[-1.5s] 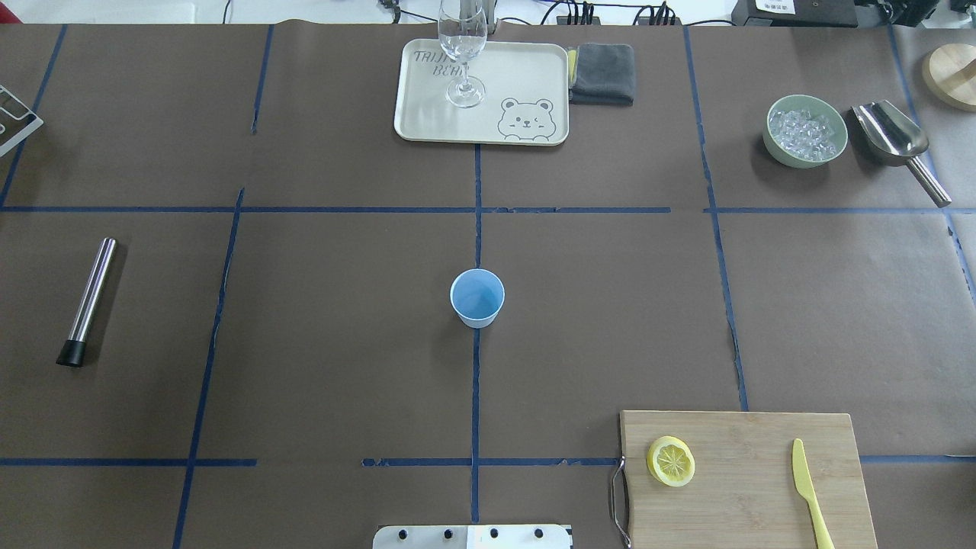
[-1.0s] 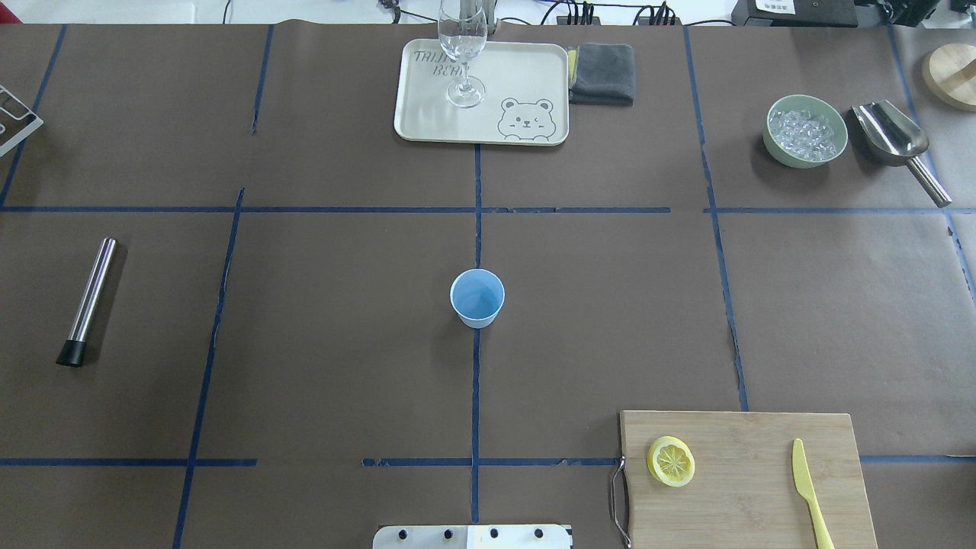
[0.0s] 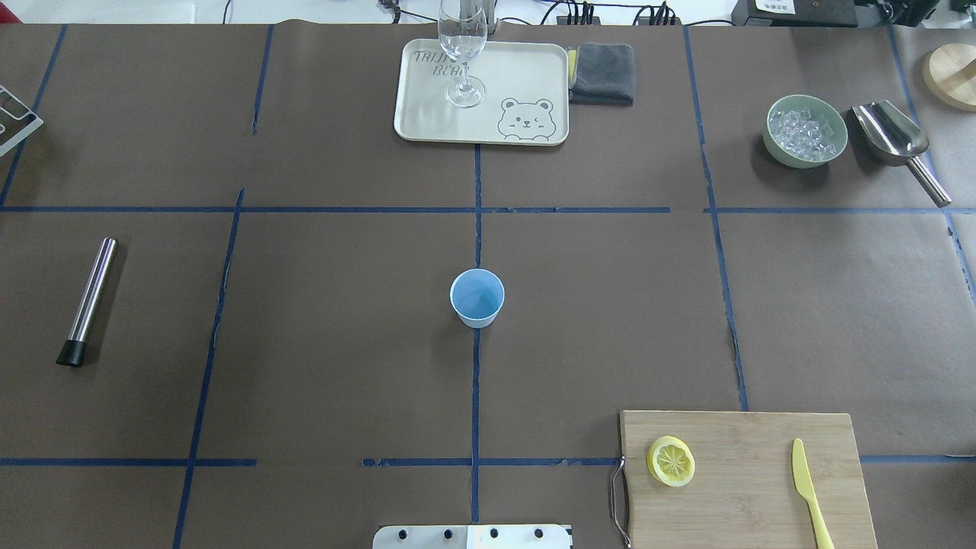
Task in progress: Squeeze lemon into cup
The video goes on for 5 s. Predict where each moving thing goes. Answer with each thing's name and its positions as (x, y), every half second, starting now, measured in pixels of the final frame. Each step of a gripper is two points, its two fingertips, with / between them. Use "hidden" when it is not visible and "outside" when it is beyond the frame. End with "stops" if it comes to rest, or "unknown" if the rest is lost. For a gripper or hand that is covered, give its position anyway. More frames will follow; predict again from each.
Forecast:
robot's right gripper: outside (906, 222)/outside (818, 263)/(891, 264) (733, 348)/(806, 355) (679, 429)/(750, 438) (671, 456)/(738, 464) (662, 466)/(726, 472) (649, 467)/(712, 473) (649, 468)/(712, 474) (645, 467)/(708, 472) (644, 459)/(705, 465)

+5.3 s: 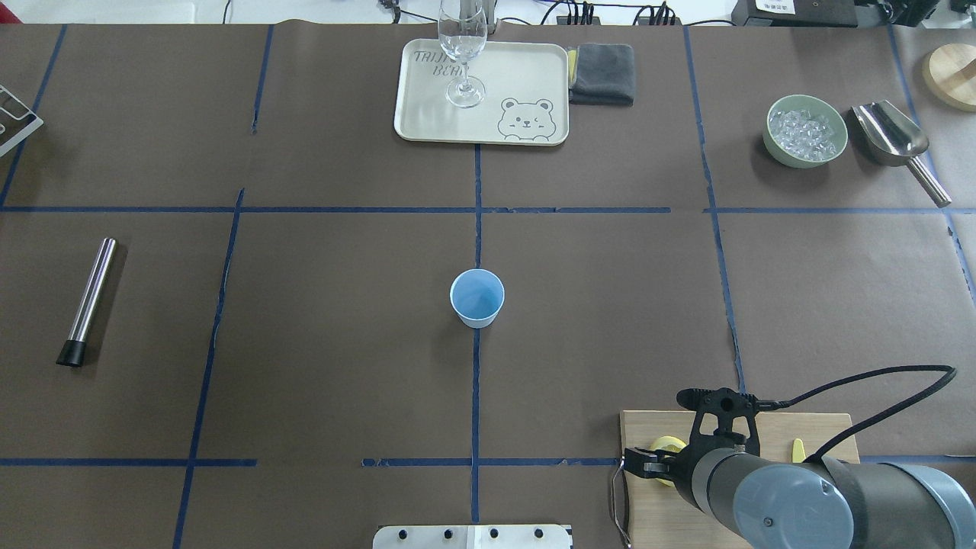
yellow lemon slice: (674, 462) (674, 462) (673, 462) (671, 461) (670, 457) (669, 453) (676, 443) (685, 435) (673, 419) (586, 355) (503, 297)
robot's right gripper: (639, 454)/(700, 461) (637, 451)/(698, 457) (641, 449)/(695, 456) (643, 448)/(691, 453) (646, 446)/(687, 451) (649, 442)/(686, 447) (656, 429)/(691, 435) (660, 421)/(696, 428) (650, 399)/(690, 410) (569, 338)/(609, 349) (489, 281)/(525, 291)

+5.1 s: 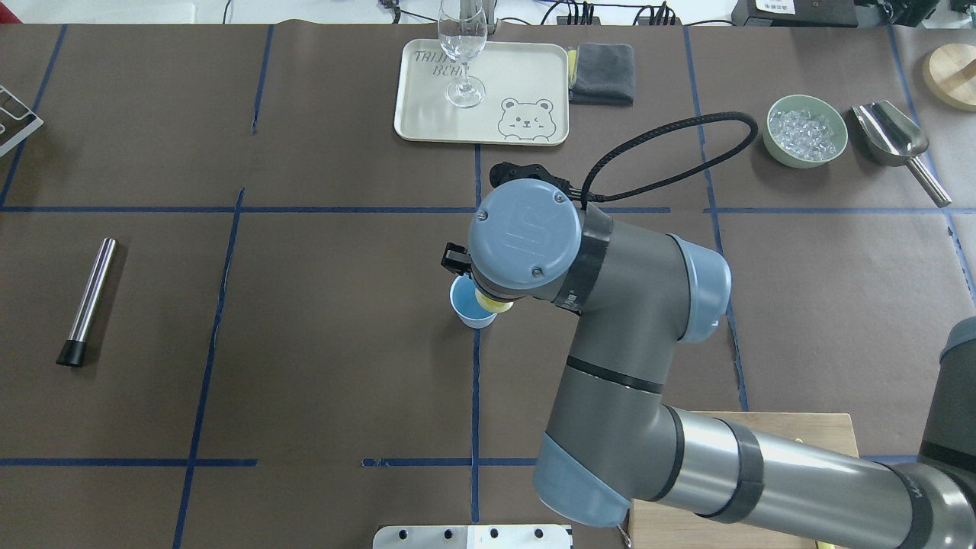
yellow lemon slice: (494, 291) (472, 271) (474, 283) (476, 297) (476, 305) stops
robot's left gripper: outside outside outside outside outside (3, 182)/(63, 185) (23, 215)/(82, 216) (23, 232)/(81, 231) (50, 265)/(106, 267) (63, 279)/(117, 282) (68, 280)/(116, 283)
robot's right gripper: (484, 278)/(519, 288) (460, 255)/(494, 266) (464, 270)/(499, 281) (463, 273)/(504, 285) (452, 269)/(511, 286) (512, 217)/(575, 232) (652, 155)/(718, 163) (801, 112)/(866, 118) (858, 106)/(922, 109) stops

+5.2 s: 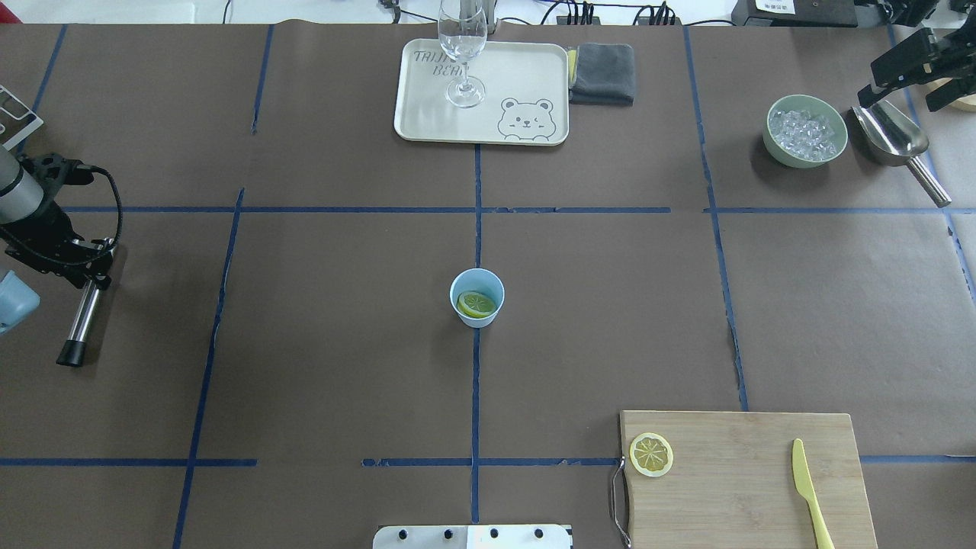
steel muddler with black tip: (88, 302) (91, 298) (83, 235) (75, 154) (91, 94) (166, 84) (284, 112) (337, 143) (390, 188) (432, 221) (461, 241)
robot's left gripper: (79, 284)/(111, 285) (92, 281)/(108, 282) (84, 221)/(101, 223) (69, 132)/(89, 138) (81, 67)/(102, 75) (159, 58)/(179, 64) (282, 97)/(302, 99) (319, 127)/(341, 127) (382, 175)/(405, 177) (426, 210)/(449, 214) (449, 227)/(470, 231)
robot's right gripper: (863, 102)/(927, 105) (863, 103)/(926, 105) (865, 102)/(929, 105) (872, 110)/(936, 113) (892, 124)/(958, 129) (929, 136)/outside (941, 141)/outside (943, 143)/outside (945, 146)/outside (950, 151)/outside (952, 151)/outside

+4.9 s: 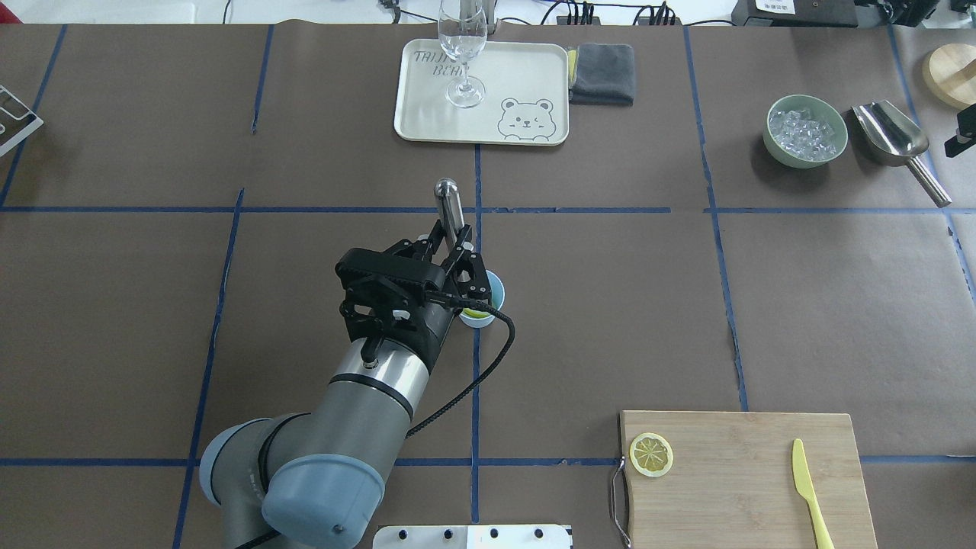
steel muddler with black tip: (459, 239) (473, 250) (476, 256) (474, 263) (478, 248) (483, 230) (460, 189) (381, 149) (285, 157) (195, 173) (147, 217)
robot's left gripper: (446, 224)/(468, 229) (462, 236)/(483, 240) (467, 241)/(487, 245) (466, 249)/(485, 253) (467, 246)/(486, 250) (475, 215)/(496, 220) (458, 151)/(479, 158) (376, 128)/(394, 135) (280, 132)/(299, 138) (195, 152)/(214, 159) (146, 202)/(165, 207)
robot's right gripper: (952, 151)/outside (953, 152)/outside (953, 152)/outside (954, 150)/outside (954, 150)/outside (958, 149)/outside outside outside outside outside outside

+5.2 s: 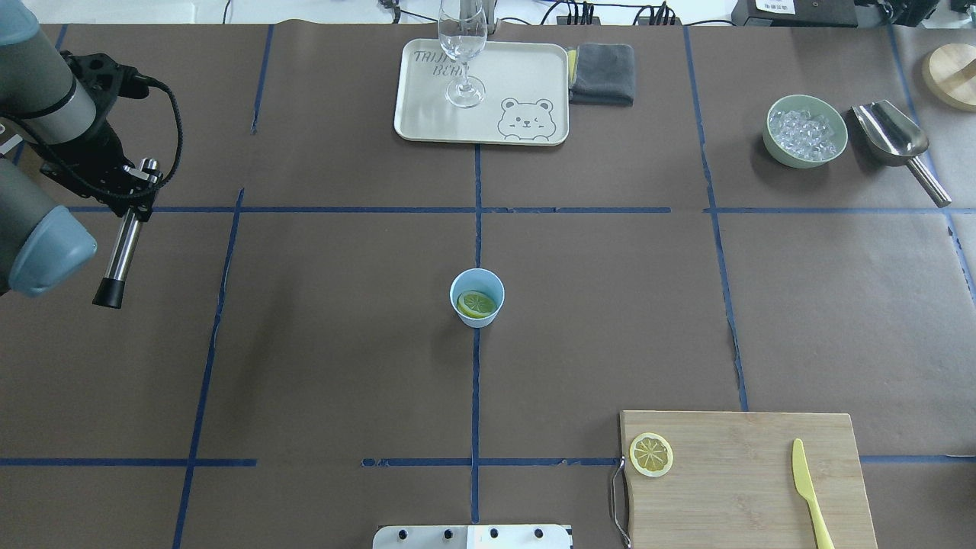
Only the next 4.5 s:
steel muddler with black tip: (128, 235) (116, 253) (115, 260) (122, 264) (131, 272) stops
robot's left gripper: (129, 212)/(149, 216) (110, 235)/(129, 236) (111, 243)/(129, 244) (118, 247)/(136, 248) (107, 246)/(148, 250) (87, 219)/(149, 226) outside/(39, 124) outside outside outside

